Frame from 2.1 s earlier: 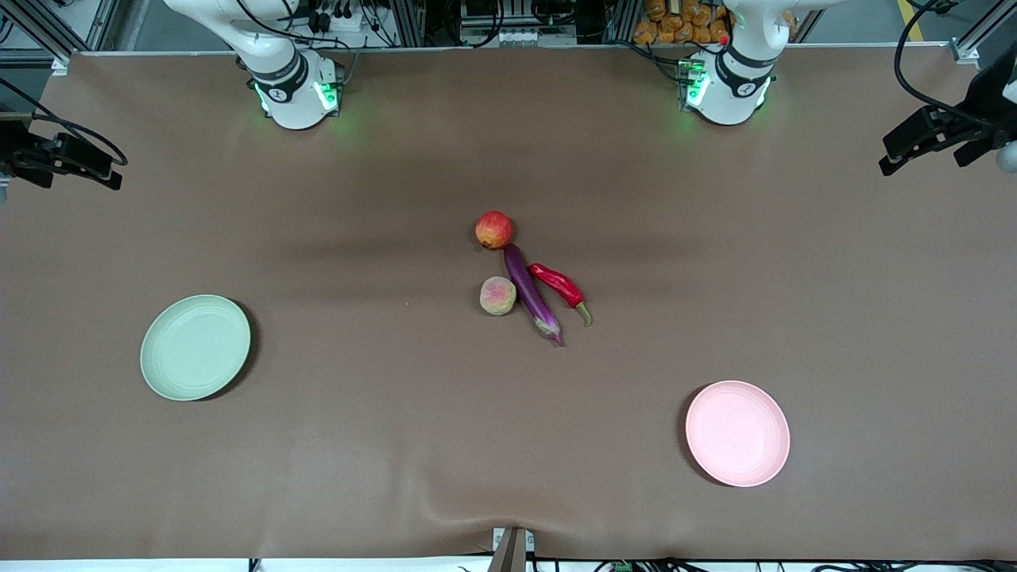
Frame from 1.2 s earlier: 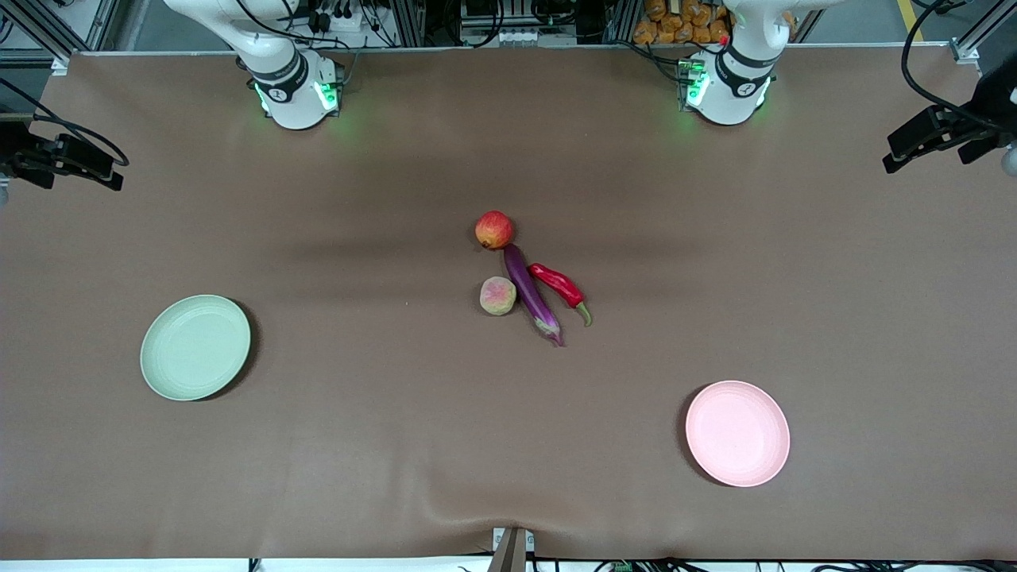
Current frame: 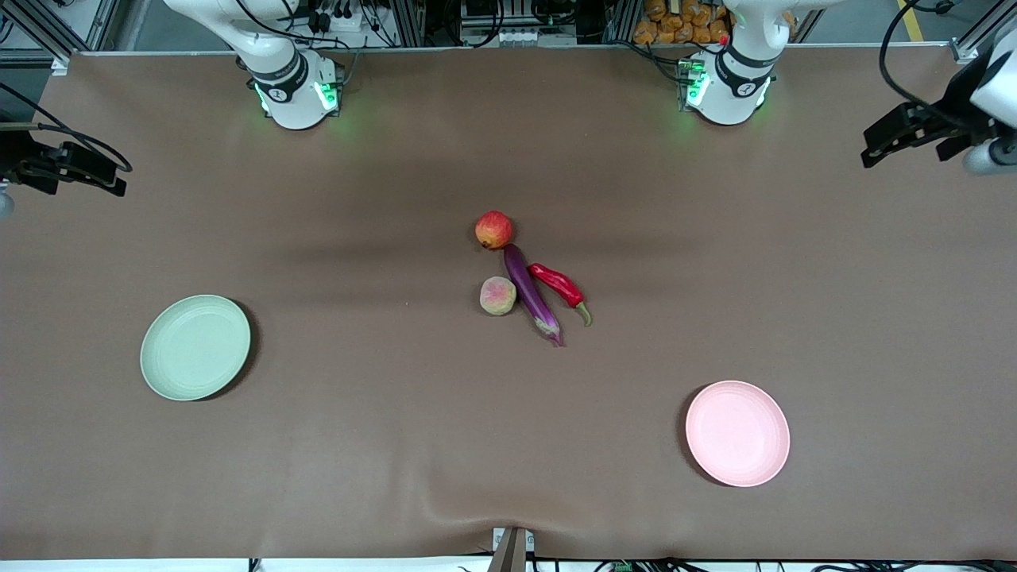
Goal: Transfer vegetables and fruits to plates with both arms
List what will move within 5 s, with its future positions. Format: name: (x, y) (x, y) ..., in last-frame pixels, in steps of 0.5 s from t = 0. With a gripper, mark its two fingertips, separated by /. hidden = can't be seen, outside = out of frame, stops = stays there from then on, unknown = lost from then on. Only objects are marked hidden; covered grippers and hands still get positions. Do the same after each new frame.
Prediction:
purple eggplant: (531, 294) (531, 294) (531, 294) (531, 294) (532, 293) (534, 291) (549, 285) (623, 287) (697, 337) (716, 393) (725, 421)
robot's left gripper: (865, 164)/(933, 157) (741, 264)/(796, 256) (581, 314)/(622, 300) (534, 332)/(566, 320) (524, 323)/(554, 310) (528, 319)/(549, 309) (548, 314)/(562, 307) (636, 324)/(650, 315) (733, 380)/(742, 367) (748, 433)/(751, 418) (756, 451)/(757, 436)
robot's right gripper: (60, 189)/(122, 190) (70, 194)/(132, 195) (150, 259)/(203, 256) (200, 269)/(251, 264) (229, 270)/(279, 263) (331, 267)/(379, 264) (402, 260)/(447, 264) (449, 235)/(490, 244) (462, 226)/(501, 235) (474, 225)/(511, 235) (476, 229)/(508, 239)

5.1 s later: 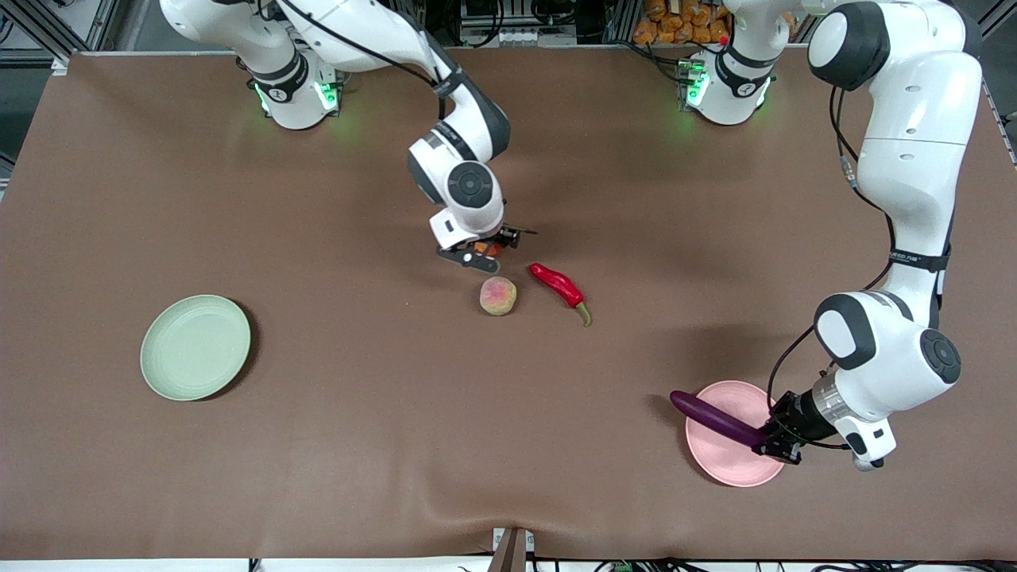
red pomegranate: (486, 241) (385, 269) (263, 304) (195, 327) stops
purple eggplant: (726, 424) (726, 427) (722, 450) (727, 434) stops
red chili pepper: (561, 289) (561, 289) (561, 289) (561, 289) (561, 289) (570, 293) (604, 309) (638, 325) (687, 343) (745, 374) (755, 409)
robot's left gripper: (757, 452)/(758, 437) (754, 453)/(756, 437) (752, 448)/(761, 407) (640, 342)/(659, 301) (554, 285)/(565, 247) (552, 292)/(561, 256) (550, 300)/(559, 265) (579, 322)/(583, 309) (694, 352)/(700, 337) (749, 381)/(756, 367) (758, 420)/(762, 406)
robot's right gripper: (469, 233)/(501, 243) (372, 262)/(408, 271) (249, 300)/(286, 304) (183, 329)/(215, 319) (170, 337)/(204, 320) (198, 355)/(231, 334) (291, 341)/(333, 332) (377, 321)/(421, 322) (460, 296)/(501, 305) (479, 282)/(519, 293) (484, 294)/(515, 303)

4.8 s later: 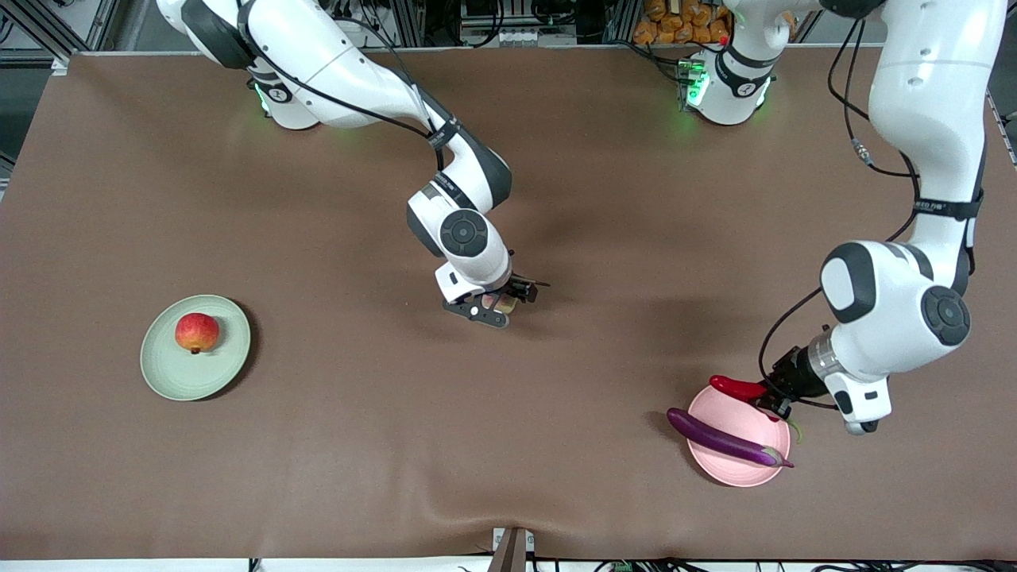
pink-green peach: (499, 297) (484, 314) (351, 355) (245, 370) (210, 371) stops
red chili pepper: (753, 396) (758, 422) (751, 427) stops
robot's left gripper: (753, 405)/(758, 391) (760, 430)/(763, 416) (756, 434)/(759, 420) (750, 447)/(758, 410) (784, 407)/(814, 373) (826, 325)/(878, 307) (848, 254)/(908, 241) (842, 212)/(905, 202) (885, 209)/(949, 201) (887, 212)/(951, 205) (893, 212)/(957, 204)
robot's right gripper: (484, 286)/(522, 298) (469, 309)/(499, 318) (321, 358)/(357, 361) (225, 374)/(260, 363) (173, 375)/(204, 357) (184, 375)/(222, 352) (199, 338)/(243, 323) (171, 282)/(221, 274) (109, 225)/(165, 224) (63, 186)/(124, 186) (48, 193)/(112, 195)

